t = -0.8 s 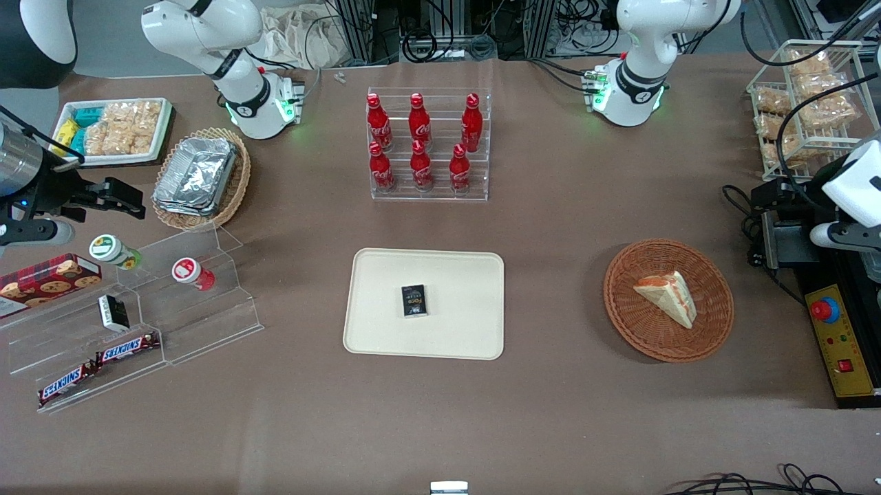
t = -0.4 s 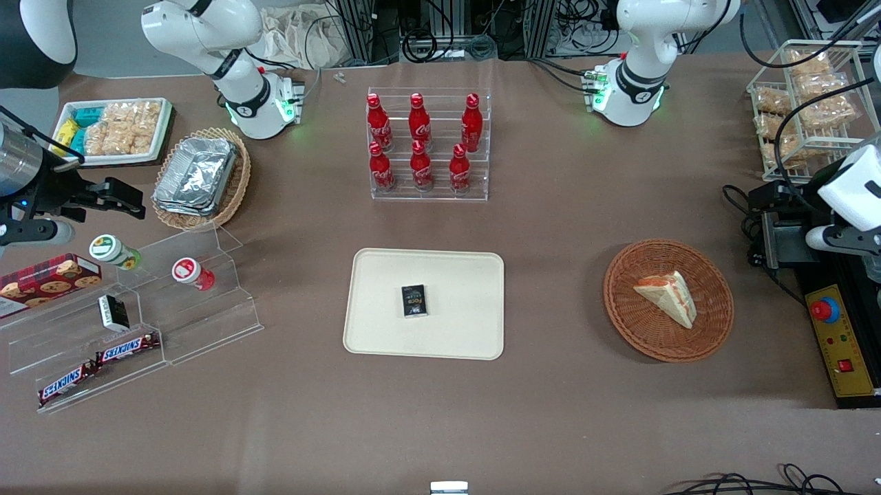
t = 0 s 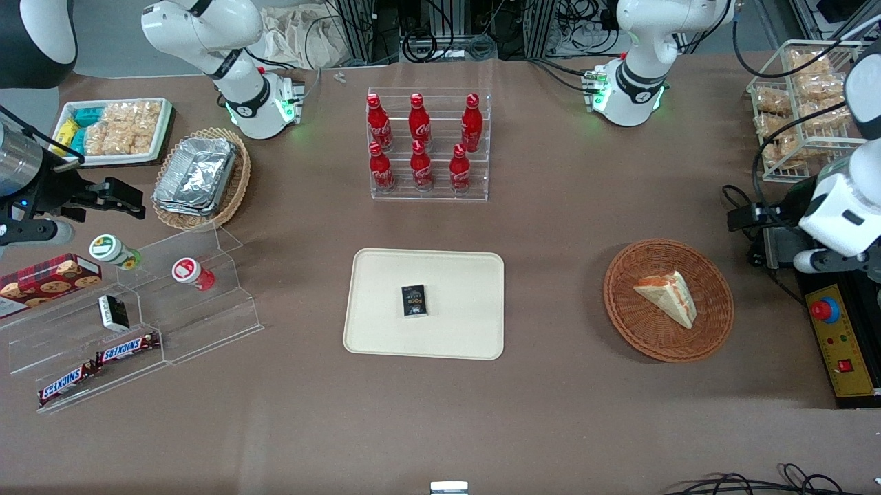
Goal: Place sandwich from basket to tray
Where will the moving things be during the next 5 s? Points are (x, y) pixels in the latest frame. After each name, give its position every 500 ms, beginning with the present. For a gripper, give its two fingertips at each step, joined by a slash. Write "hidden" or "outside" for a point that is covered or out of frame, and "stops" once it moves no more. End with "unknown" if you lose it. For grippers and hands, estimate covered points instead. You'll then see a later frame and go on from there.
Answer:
triangular wrapped sandwich: (668, 297) (668, 297) (668, 297) (668, 297) (668, 297) (667, 294) (665, 289) hidden hidden hidden (475, 312)
gripper: (730, 235)/(783, 230) (707, 273)/(749, 258) (685, 298)/(721, 279) (664, 297)/(695, 277) (660, 303)/(688, 282) (666, 303)/(675, 293) (677, 285)/(684, 280) (579, 281)/(587, 279) (494, 290)/(502, 290) (469, 305)/(485, 305) (478, 306)/(519, 303)

